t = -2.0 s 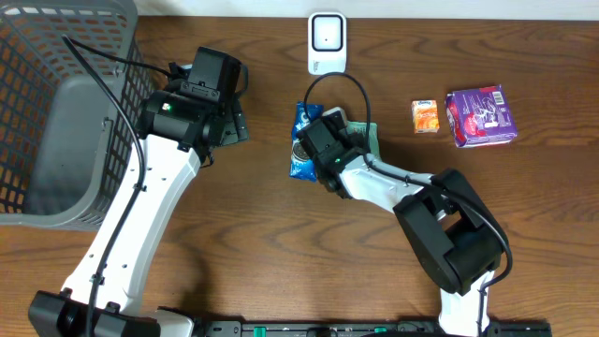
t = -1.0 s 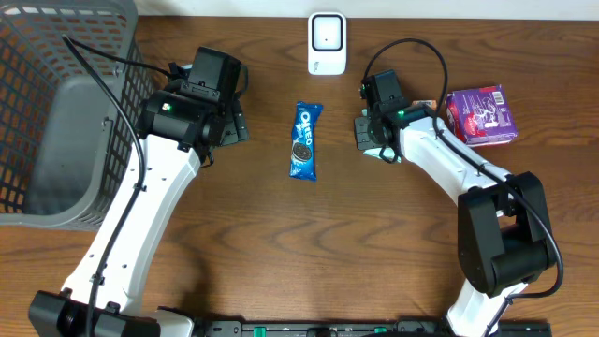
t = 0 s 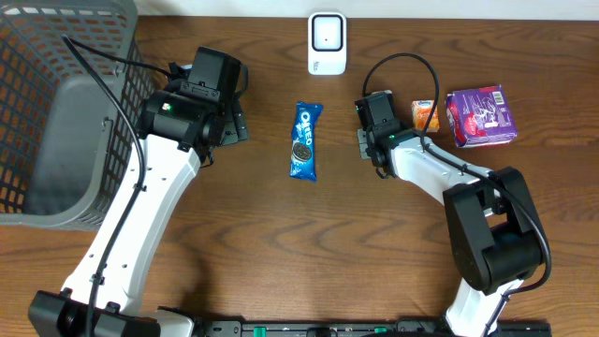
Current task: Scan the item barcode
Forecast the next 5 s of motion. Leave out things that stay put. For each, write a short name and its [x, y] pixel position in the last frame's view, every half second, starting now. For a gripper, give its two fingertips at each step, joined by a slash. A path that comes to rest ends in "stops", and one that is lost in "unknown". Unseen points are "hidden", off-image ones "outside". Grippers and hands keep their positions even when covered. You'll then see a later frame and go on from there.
mint green packet: hidden [371, 124] [369, 120] [371, 137] [374, 139] [374, 139] [380, 121] [384, 113] stops
right gripper: [373, 145]/[371, 135] [368, 132]/[368, 124] [363, 117]/[363, 113] [367, 131]/[367, 126] [388, 113]/[388, 109] [370, 142]/[372, 127] [369, 142]/[372, 126] [370, 132]/[373, 115] [351, 133]/[355, 118] [320, 138]/[321, 128] [307, 143]/[308, 135]

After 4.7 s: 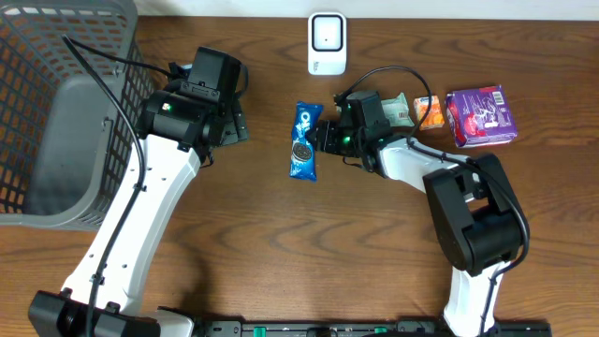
blue Oreo packet: [304, 140] [307, 140] [335, 139] [347, 139] [349, 138] [338, 129] [324, 117] [311, 106] [302, 129] [297, 134] [294, 136]
right gripper: [307, 140]/[308, 132] [308, 145]/[309, 137] [330, 146]/[330, 130] [342, 154]/[338, 138] [340, 161]/[336, 148] [330, 147]/[327, 137] [318, 128]/[316, 121] [306, 110]/[306, 105] [309, 134]/[308, 128] [323, 121]/[321, 114] [309, 128]/[309, 117]

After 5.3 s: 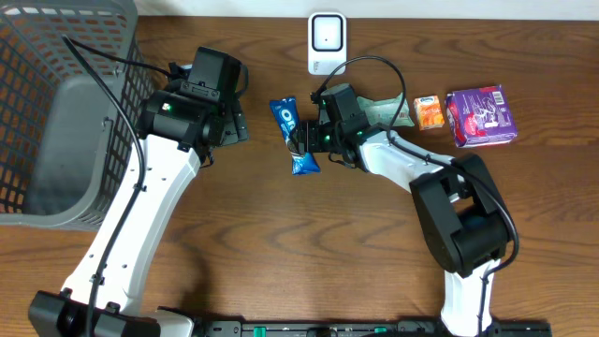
blue Oreo packet: [294, 136] [292, 134] [321, 137] hidden [328, 153] [333, 154] [338, 155] [333, 155] [342, 154] stops
right gripper: [292, 145]/[292, 131] [291, 138]/[290, 129] [320, 140]/[320, 124] [328, 153]/[323, 139] [320, 164]/[313, 150] [325, 164]/[318, 148] [331, 155]/[327, 138] [326, 157]/[327, 146] [337, 157]/[336, 145] [328, 163]/[324, 149] [319, 168]/[312, 154]

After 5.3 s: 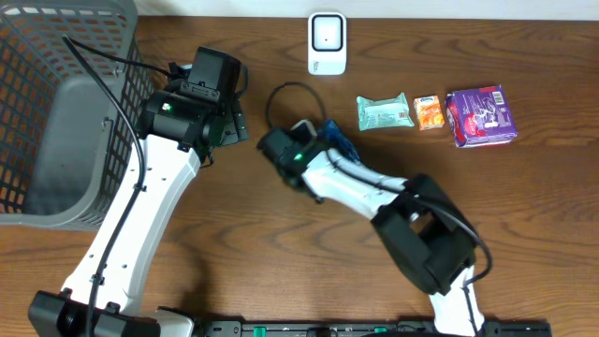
blue Oreo packet: [347, 156] [346, 158] [346, 158] [334, 142] [332, 125] stops
right gripper: [314, 171]/[305, 156] [345, 163]/[338, 144] [343, 165]/[337, 150] [331, 150]/[327, 135] [325, 132]/[327, 116] [325, 131]/[327, 113] [328, 127]/[330, 109] [330, 126]/[332, 108] [328, 135]/[329, 116] [329, 144]/[330, 123] [319, 152]/[318, 132]

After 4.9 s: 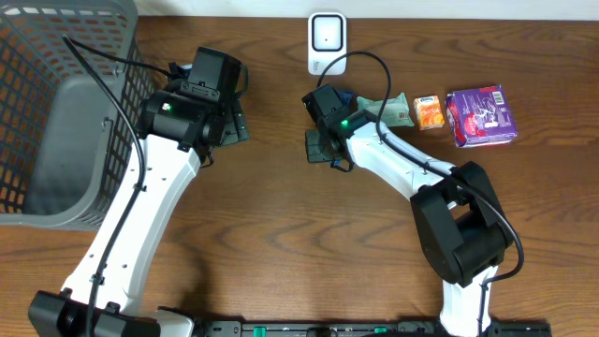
right gripper: [318, 155]/[316, 136] [324, 141]/[324, 119] [324, 143]/[324, 122] [327, 130]/[327, 109] [330, 112]/[331, 93] [330, 113]/[330, 95] [329, 113]/[329, 96] [330, 116]/[331, 97] [399, 96]/[402, 69] [485, 111]/[494, 86] [506, 118]/[512, 102]

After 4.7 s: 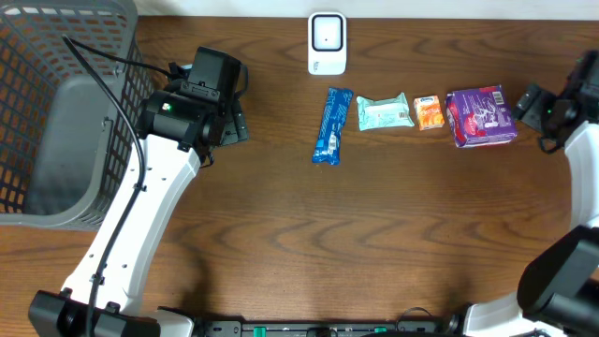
purple and pink package: [481, 116] [481, 116] [481, 116] [490, 116] [508, 117] [562, 119] [558, 119] [532, 126] [526, 131] [526, 131] [511, 126]
right gripper: [518, 116]/[530, 92] [498, 120]/[501, 109] [504, 126]/[504, 118] [510, 128]/[509, 121] [521, 128]/[520, 121] [554, 122]/[554, 112] [539, 120]/[539, 109] [497, 109]/[501, 89] [530, 111]/[542, 88] [534, 128]/[538, 115] [520, 132]/[521, 126]

